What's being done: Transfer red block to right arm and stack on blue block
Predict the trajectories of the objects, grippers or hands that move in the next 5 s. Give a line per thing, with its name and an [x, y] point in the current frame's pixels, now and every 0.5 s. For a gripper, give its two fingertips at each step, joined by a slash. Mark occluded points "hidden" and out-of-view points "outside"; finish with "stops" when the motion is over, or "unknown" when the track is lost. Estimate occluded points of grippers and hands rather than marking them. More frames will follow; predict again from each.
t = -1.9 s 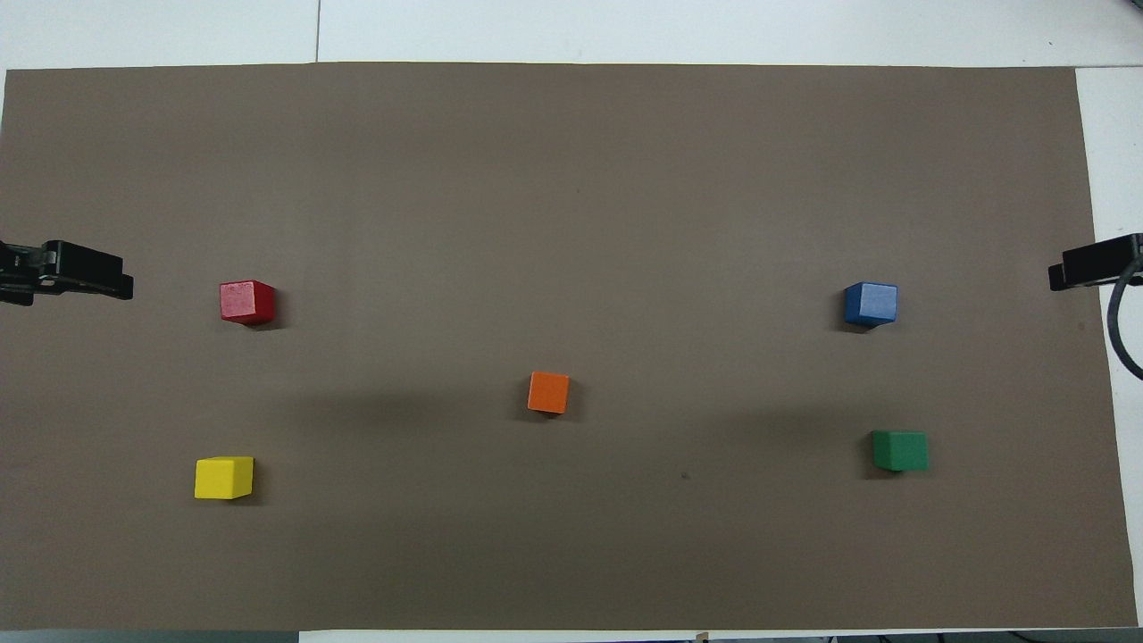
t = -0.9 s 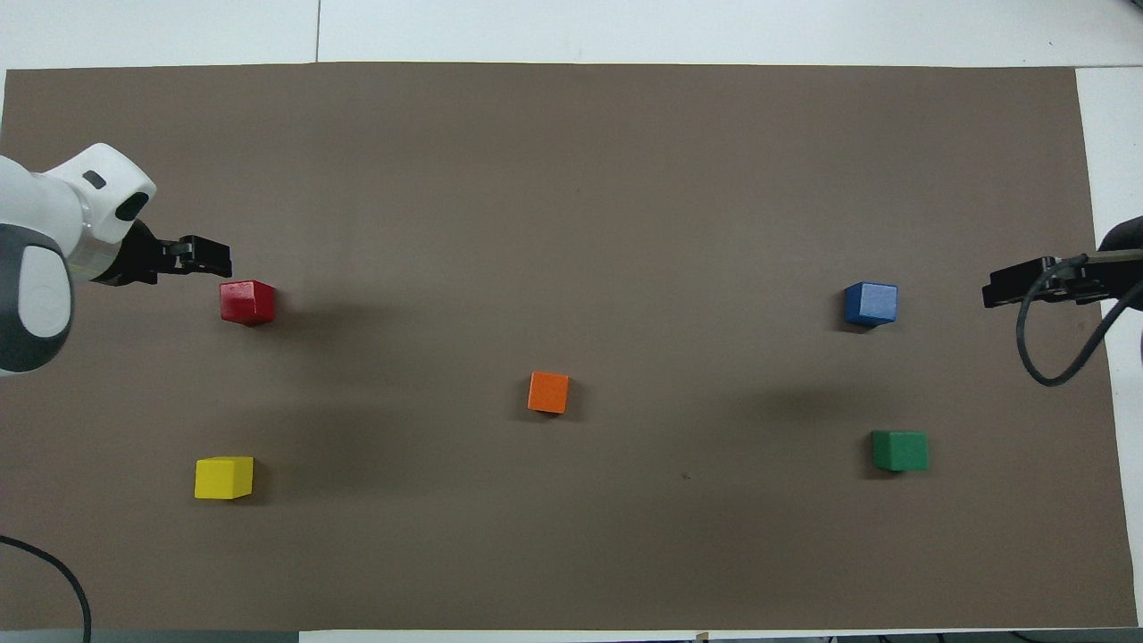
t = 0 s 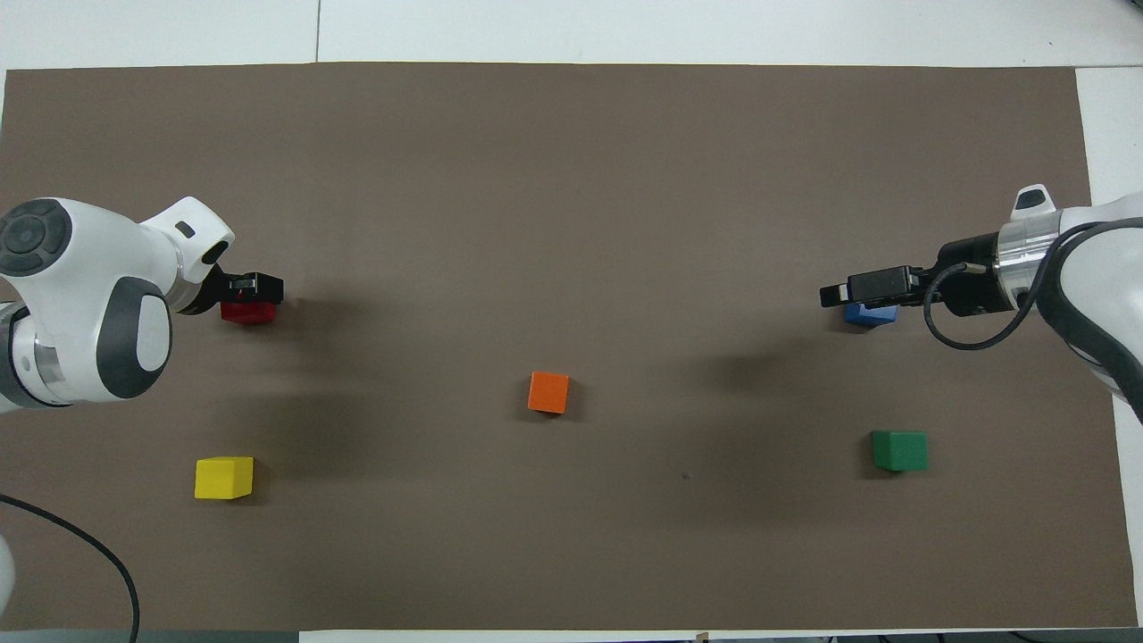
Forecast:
red block: [248, 302] [232, 288] [313, 278] [382, 275] [441, 275] [506, 300] [529, 314] [547, 323] stops
robot's left gripper: [273, 296]/[215, 300] [255, 282]/[220, 298] [305, 250]/[273, 287] [426, 254]/[407, 304] [484, 247]/[479, 300] [510, 271]/[511, 323] [550, 286]/[551, 338] [560, 293]/[561, 344] stops
robot's right gripper: [816, 299]/[785, 293] [764, 304]/[743, 298] [679, 309]/[673, 302] [592, 319]/[609, 307] [556, 339]/[593, 327] [543, 335]/[595, 323] [532, 322]/[580, 310] [530, 311]/[576, 300] [514, 311]/[562, 300] [514, 306]/[543, 299] [514, 305]/[543, 298]

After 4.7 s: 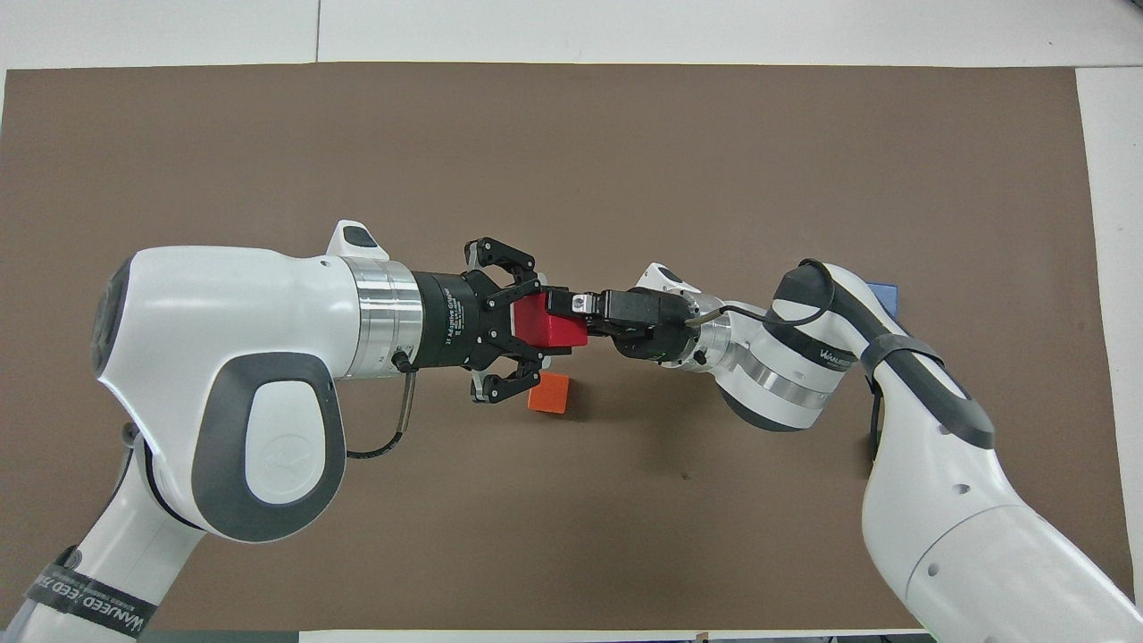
red block: [550, 320] [550, 316] [552, 298] [623, 308] [703, 321] [823, 330] [894, 314] [904, 302] [895, 302] [891, 302] [885, 302]
robot's left gripper: [560, 290]/[563, 342] [552, 278]/[559, 345] [402, 223]/[420, 314] [247, 212]/[241, 298] [163, 252]/[103, 311] [166, 236]/[81, 265] [188, 269]/[105, 296] [164, 270]/[78, 276] [167, 265]/[79, 272] [142, 273]/[48, 280] [142, 278]/[46, 285]
robot's right gripper: [514, 306]/[543, 299] [517, 298]/[546, 291] [517, 279]/[536, 271] [595, 285]/[592, 282] [709, 308]/[688, 311] [859, 321]/[825, 329] [917, 290]/[876, 290] [920, 291]/[879, 288] [911, 295]/[871, 290] stops

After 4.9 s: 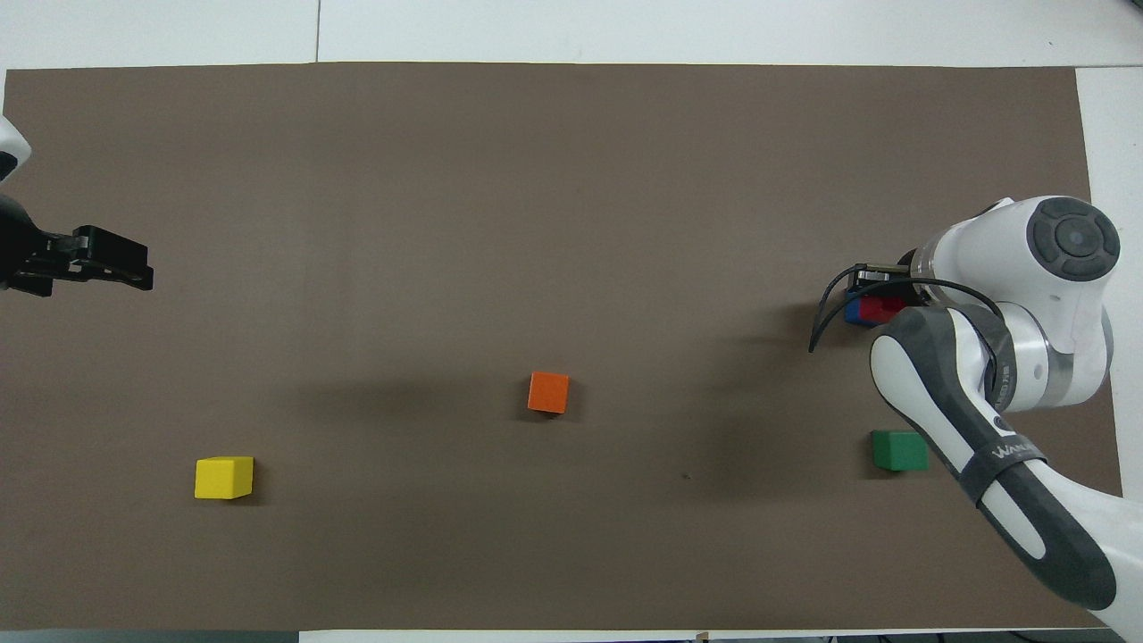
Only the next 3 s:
robot's left gripper: [142, 277]/[45, 284] [144, 273]/[48, 280] [150, 272]/[54, 277] [153, 267]/[58, 272] [161, 268]/[66, 270] stops
robot's right gripper: [903, 294]/[862, 289] [905, 293]/[865, 288] [919, 292]/[853, 284] [949, 266]/[875, 258] [1016, 235]/[929, 234] [1105, 298]/[1008, 307] [1121, 321]/[1022, 330]

